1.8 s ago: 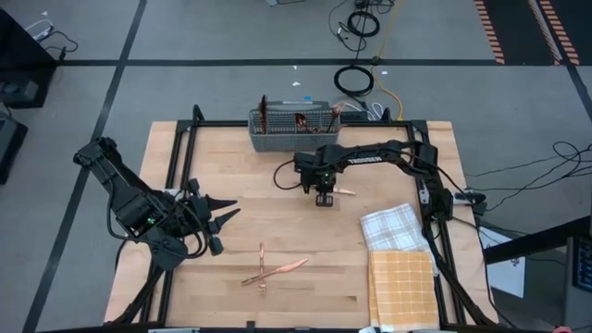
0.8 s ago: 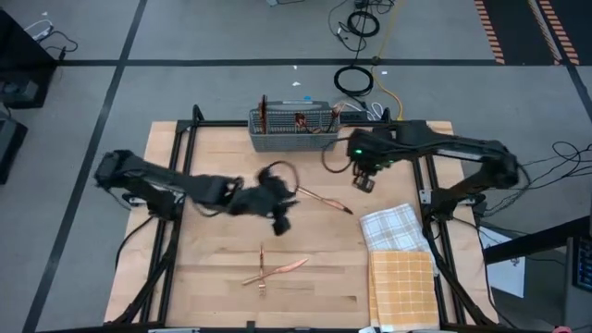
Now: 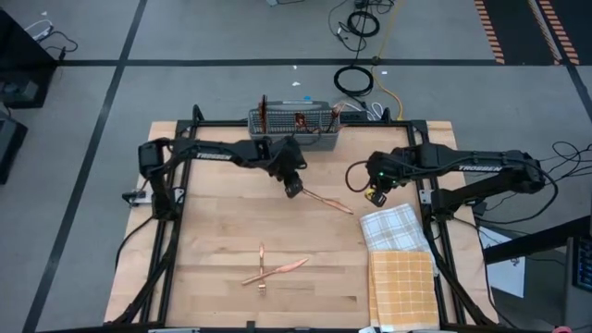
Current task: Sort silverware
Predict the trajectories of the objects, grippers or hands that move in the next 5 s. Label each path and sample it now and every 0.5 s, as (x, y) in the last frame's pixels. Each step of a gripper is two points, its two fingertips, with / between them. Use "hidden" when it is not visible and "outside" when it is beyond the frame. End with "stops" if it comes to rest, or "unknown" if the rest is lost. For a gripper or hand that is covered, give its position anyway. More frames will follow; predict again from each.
robot's left gripper: (301, 183)/(301, 183) (299, 186)/(299, 186) (296, 186)/(296, 186) (292, 187)/(292, 187) stops
robot's right gripper: (372, 183)/(373, 181) (366, 179)/(367, 178) (363, 179)/(364, 177) (359, 188)/(362, 183) (341, 197)/(350, 194) (349, 204)/(359, 202) (347, 205)/(357, 205) (344, 205)/(354, 207) (345, 201)/(356, 203) stops

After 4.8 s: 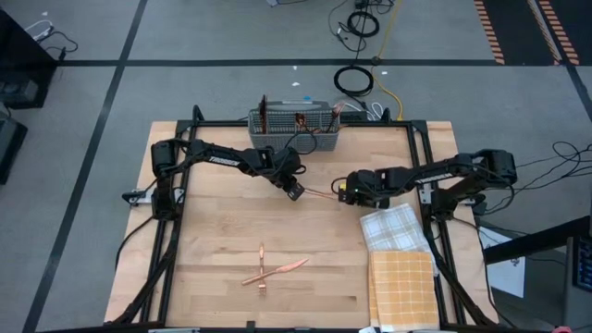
robot's left gripper: (292, 190)/(292, 190) (293, 189)/(293, 189) (294, 189)/(294, 189) (295, 188)/(295, 188) (296, 186)/(296, 186) (297, 184)/(297, 184) (304, 177)/(306, 179) (303, 171)/(305, 175) (303, 173)/(304, 177) (301, 181)/(301, 189) (305, 188)/(304, 198)
robot's right gripper: (349, 202)/(360, 203) (346, 196)/(357, 197) (348, 203)/(358, 202) (345, 208)/(353, 205) (350, 214)/(354, 211) (351, 214)/(352, 214) (350, 211)/(350, 211) (349, 205)/(349, 205) (342, 200)/(342, 200) (341, 203)/(341, 203) (338, 209)/(338, 209)

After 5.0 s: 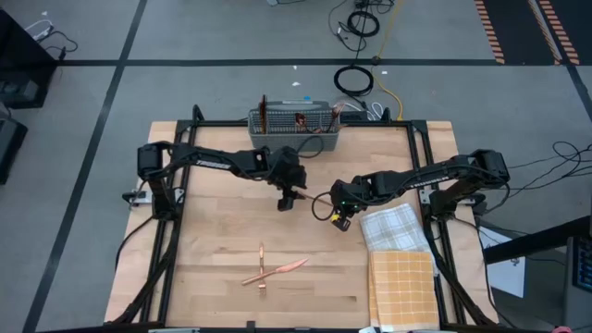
copper knife: (312, 198) (310, 199) (309, 200) (302, 198) (288, 171) (272, 129) (248, 98) (258, 107) (263, 115) stops
robot's left gripper: (305, 188)/(304, 198) (314, 197)/(313, 207) (318, 204)/(318, 205) (310, 199)/(310, 199) (307, 179)/(307, 179) (292, 101)/(292, 101) (254, 97)/(254, 97) (260, 104)/(261, 104) (265, 114)/(266, 115) (262, 113)/(264, 114) (252, 121)/(254, 123)
robot's right gripper: (338, 209)/(338, 209) (333, 209)/(333, 209) (334, 209)/(334, 209) (332, 213)/(336, 207) (346, 212)/(352, 201) (343, 215)/(350, 206) (341, 214)/(348, 205) (337, 212)/(344, 203) (337, 212)/(344, 203) (335, 212)/(342, 203) (331, 216)/(336, 206)

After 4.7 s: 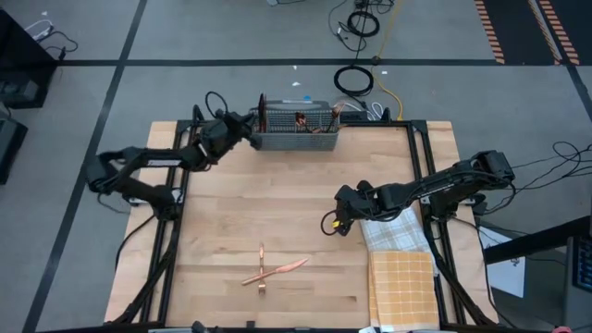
copper knife: (276, 271) (276, 271) (276, 271) (276, 271) (276, 271) (277, 270) (280, 264) (289, 245) (297, 229) stops
copper fork: (262, 269) (262, 269) (262, 269) (262, 269) (262, 269) (263, 267) (267, 261) (276, 243) (282, 227) (285, 222) (284, 222)
robot's left gripper: (256, 114)/(258, 115) (253, 139)/(255, 142) (246, 177)/(247, 179) (241, 204)/(241, 206) (240, 206)/(240, 209) (239, 205)/(240, 207) stops
robot's right gripper: (335, 212)/(341, 203) (324, 229)/(326, 218) (294, 252)/(292, 239) (280, 276)/(277, 263) (276, 277)/(273, 265) (279, 270)/(279, 270) (281, 262)/(281, 262) (290, 247)/(290, 247) (299, 223)/(299, 223) (302, 226)/(302, 220) (293, 227)/(293, 217)

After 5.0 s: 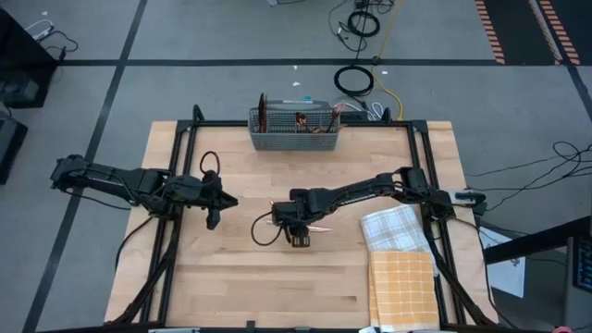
copper knife: (299, 226) (299, 225) (299, 226) (301, 220) (303, 216) (306, 214) (306, 215) stops
copper fork: (284, 222) (283, 220) (283, 220) (285, 218) (287, 216) (289, 213) (291, 213) (292, 215) (293, 216) hidden (347, 98)
robot's right gripper: (293, 227)/(293, 217) (296, 231)/(296, 221) (300, 227)/(300, 226) (300, 222)/(300, 222) (304, 213)/(304, 213) (292, 219)/(293, 212) (290, 221)/(293, 212) (296, 217)/(296, 216) (294, 212)/(294, 212) (322, 137)/(322, 137) (346, 86)/(346, 86)

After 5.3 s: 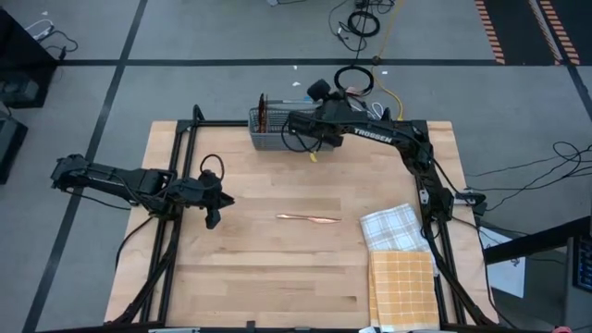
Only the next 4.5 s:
copper fork: (348, 98) (344, 104) (340, 110) (337, 117) (337, 118) hidden (337, 121) stops
robot's right gripper: (344, 90)/(344, 90) (347, 103)/(347, 103) (356, 117)/(356, 117) (346, 114)/(346, 114) (349, 118)/(342, 112) (355, 113)/(350, 105) (324, 198)/(324, 188) (308, 226)/(307, 211) (303, 225)/(304, 215) (304, 221)/(304, 220)

